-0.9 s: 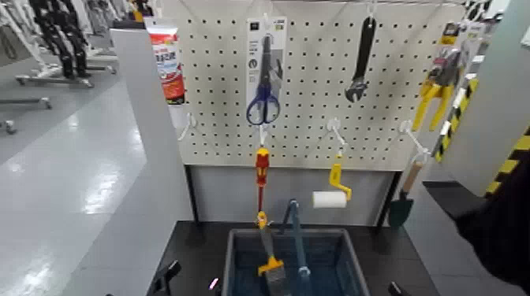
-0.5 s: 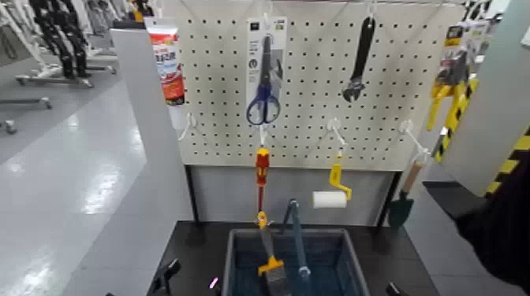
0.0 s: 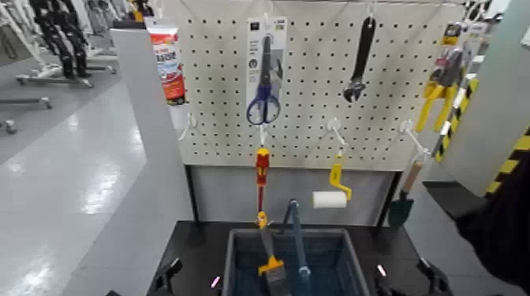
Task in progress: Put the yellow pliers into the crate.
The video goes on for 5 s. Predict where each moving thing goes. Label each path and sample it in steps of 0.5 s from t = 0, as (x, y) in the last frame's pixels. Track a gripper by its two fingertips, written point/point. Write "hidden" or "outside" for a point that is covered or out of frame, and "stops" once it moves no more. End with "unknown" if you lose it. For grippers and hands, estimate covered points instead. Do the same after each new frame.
yellow pliers in packaging: (447, 74) (448, 73) (451, 73) (453, 73) (451, 73) (445, 72) (447, 70) (447, 67) (446, 64) (434, 71) (422, 78)
robot's right gripper: (379, 274)/(421, 265) (418, 226)/(462, 220) (440, 178)/(481, 170) (444, 132)/(482, 120) (443, 103)/(475, 90) (429, 91)/(449, 79) (423, 77)/(428, 73) (423, 72)/(425, 70) (423, 66)/(426, 64) (431, 55)/(433, 54) (419, 53)/(421, 52)

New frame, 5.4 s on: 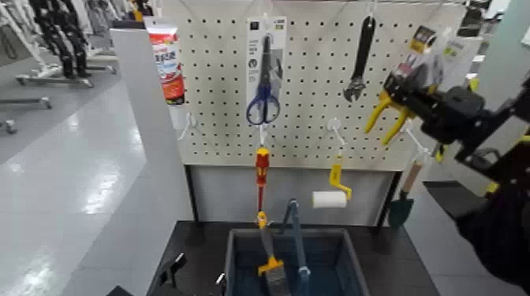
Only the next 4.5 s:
yellow pliers in packaging: (412, 84) (364, 151) (343, 211) (339, 237) (336, 250) (334, 253) (332, 256) (328, 256) stops
robot's right gripper: (387, 84)/(389, 83) (344, 147)/(345, 147) (326, 206)/(327, 205) (321, 240)/(322, 239) (321, 249)/(330, 245) (322, 243)/(341, 235) (323, 238)/(347, 224) (359, 243)/(402, 231) (377, 274)/(429, 268) (372, 294)/(425, 288)

